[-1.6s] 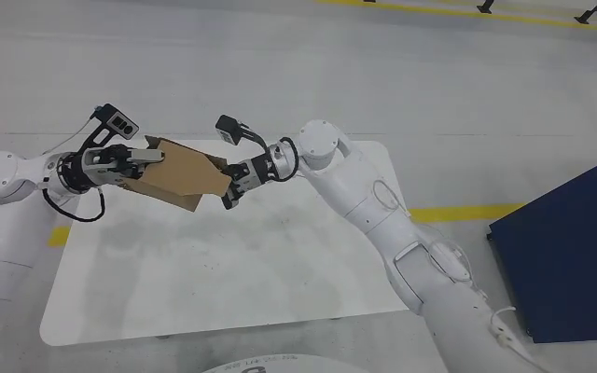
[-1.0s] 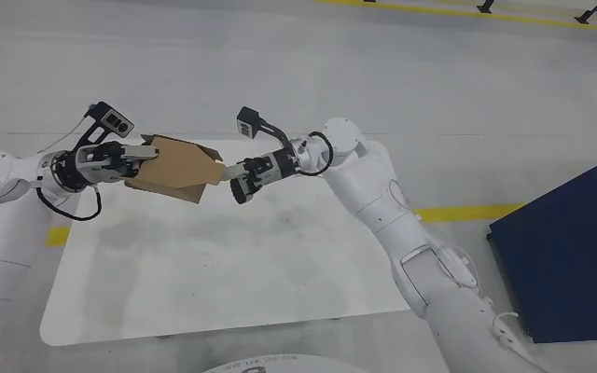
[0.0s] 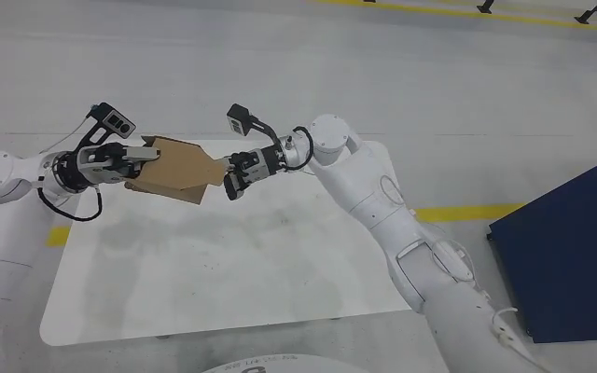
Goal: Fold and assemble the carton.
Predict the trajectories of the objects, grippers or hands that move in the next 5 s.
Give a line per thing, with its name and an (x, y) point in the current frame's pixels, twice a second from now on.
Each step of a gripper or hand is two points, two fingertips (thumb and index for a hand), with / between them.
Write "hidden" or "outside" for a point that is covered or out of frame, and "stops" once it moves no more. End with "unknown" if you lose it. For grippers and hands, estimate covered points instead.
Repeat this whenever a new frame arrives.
brown cardboard carton: (173, 169) (172, 167) (171, 165) (172, 162) (174, 159) (177, 161) (174, 159) (171, 158) (171, 157) (173, 155) (173, 152)
robot's left gripper: (164, 154)/(163, 153) (161, 152)/(161, 152) (160, 150)/(159, 150) (156, 145)/(155, 145) (164, 144)/(163, 144) (167, 147)/(166, 147) (158, 143)/(157, 143) (160, 143)/(160, 143) (158, 143)/(158, 142) (165, 142)/(164, 142) (158, 137)/(158, 137)
robot's right gripper: (203, 167)/(220, 191) (212, 163)/(224, 188) (231, 178)/(235, 199) (247, 153)/(230, 190) (240, 126)/(210, 174) (246, 110)/(209, 162) (239, 108)/(203, 161) (275, 84)/(224, 139) (244, 97)/(206, 153) (223, 99)/(193, 157) (242, 85)/(197, 142)

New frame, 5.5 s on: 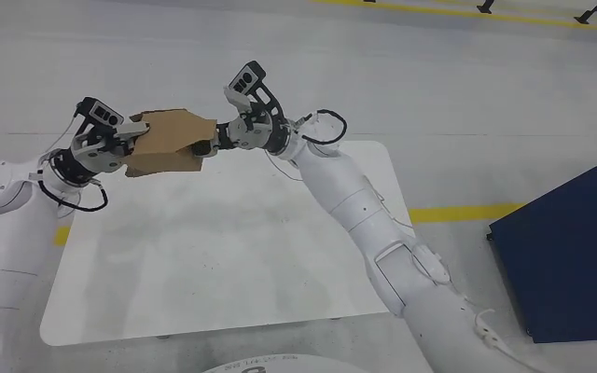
brown cardboard carton: (168, 142) (162, 136) (163, 137) (164, 137) (161, 138) (159, 137) (156, 136) (151, 136) (149, 136) (152, 136) (154, 136)
robot's left gripper: (153, 126)/(152, 125) (146, 120)/(145, 120) (149, 121)/(149, 121) (148, 121)/(147, 120) (149, 121)/(148, 121) (144, 121)/(143, 120) (138, 118)/(137, 117) stops
robot's right gripper: (229, 89)/(187, 139) (199, 109)/(186, 126) (214, 102)/(191, 127) (225, 102)/(197, 125) (201, 104)/(180, 127) (191, 109)/(177, 127) (188, 113)/(178, 126) (181, 129)/(181, 129) (177, 134)/(176, 142) (178, 136)/(180, 145) (185, 139)/(190, 146)

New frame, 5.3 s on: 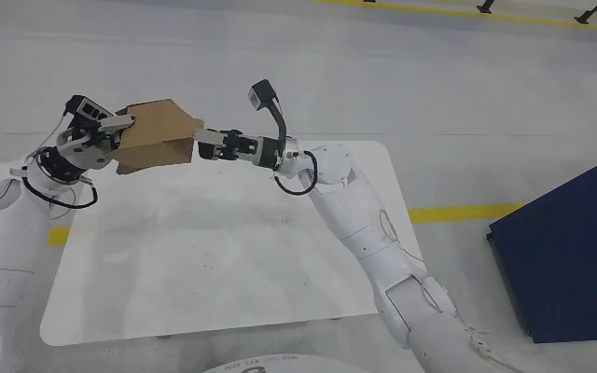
brown cardboard carton: (156, 136) (159, 142) (163, 148) (166, 151) (167, 151) (176, 175) (187, 197) (195, 211) (183, 211) stops
robot's left gripper: (138, 118)/(138, 118) (141, 119)/(140, 118) (150, 130)/(150, 129) (156, 135)/(156, 134) (156, 135)/(155, 134) (194, 173)/(194, 173) (208, 201)/(224, 205) (188, 171)/(231, 171) (135, 179)/(152, 153) (153, 184)/(186, 166) (167, 185)/(198, 175)
robot's right gripper: (196, 133)/(199, 142) (193, 136)/(198, 147) (182, 147)/(195, 158) (178, 149)/(194, 160) (216, 133)/(218, 148) (265, 117)/(247, 135) (307, 115)/(278, 131) (289, 118)/(266, 136) (224, 130)/(239, 163) (209, 147)/(233, 175) (238, 153)/(250, 182)

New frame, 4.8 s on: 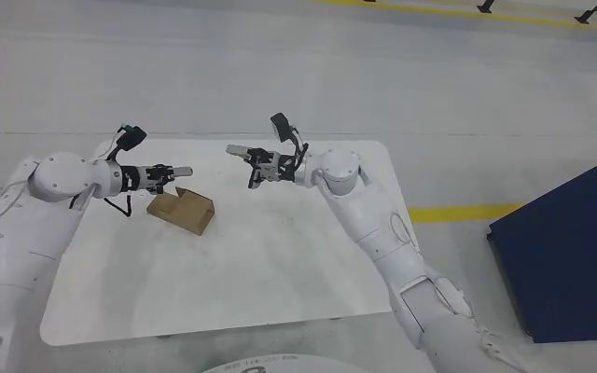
brown cardboard carton: (183, 211) (183, 211) (183, 211) (186, 211) (189, 212) (190, 213) (194, 213) (197, 216) (198, 219) (202, 214) (203, 212)
robot's left gripper: (161, 183)/(193, 171) (173, 185)/(201, 177) (173, 195)/(208, 194) (194, 189)/(225, 192) (185, 191)/(223, 198) (181, 198)/(208, 200) (196, 202)/(208, 203) (206, 198)/(207, 198) (211, 208)/(211, 209) (205, 203)/(232, 207) (191, 190)/(240, 193)
robot's right gripper: (227, 146)/(246, 177) (246, 153)/(252, 184) stops

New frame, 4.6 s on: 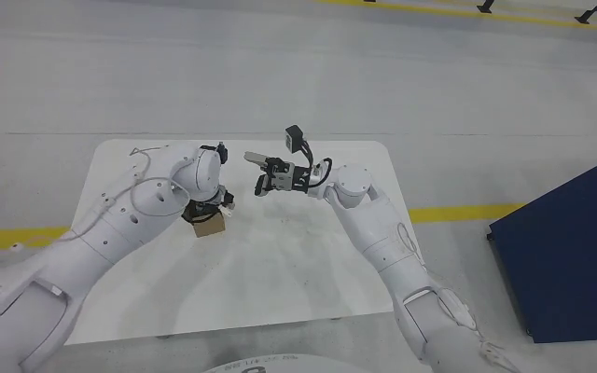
brown cardboard carton: (203, 214) (203, 212) (203, 211) (203, 211) (203, 210) (206, 209) (215, 209) stops
robot's left gripper: (201, 201)/(238, 207) (184, 188)/(233, 190) (144, 227)/(192, 224) (159, 209)/(202, 196) (180, 209)/(188, 208) (188, 198)/(189, 198) (199, 200)/(200, 200) stops
robot's right gripper: (246, 153)/(252, 184) (246, 153)/(252, 184) (246, 153)/(252, 184) (246, 153)/(252, 184) (246, 153)/(252, 184) (238, 155)/(247, 185) (215, 157)/(232, 186) (213, 161)/(230, 189) (210, 173)/(230, 200) (215, 188)/(224, 196) (224, 195)/(225, 196)

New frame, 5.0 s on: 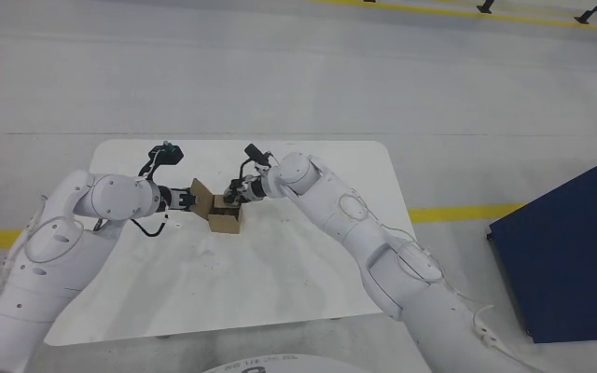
robot's left gripper: (199, 200)/(200, 200) (199, 200)/(200, 200) (199, 200)/(200, 200) (199, 200)/(200, 200) (199, 200)/(200, 200) (199, 200)/(200, 200) (179, 193)/(211, 194) (161, 202)/(189, 196) (180, 202)/(202, 197) (165, 199)/(187, 190) (186, 199)/(200, 195)
robot's right gripper: (224, 195)/(225, 196) (214, 191)/(214, 191) (214, 214)/(214, 214) (215, 214)/(215, 214) (217, 206)/(217, 206) stops

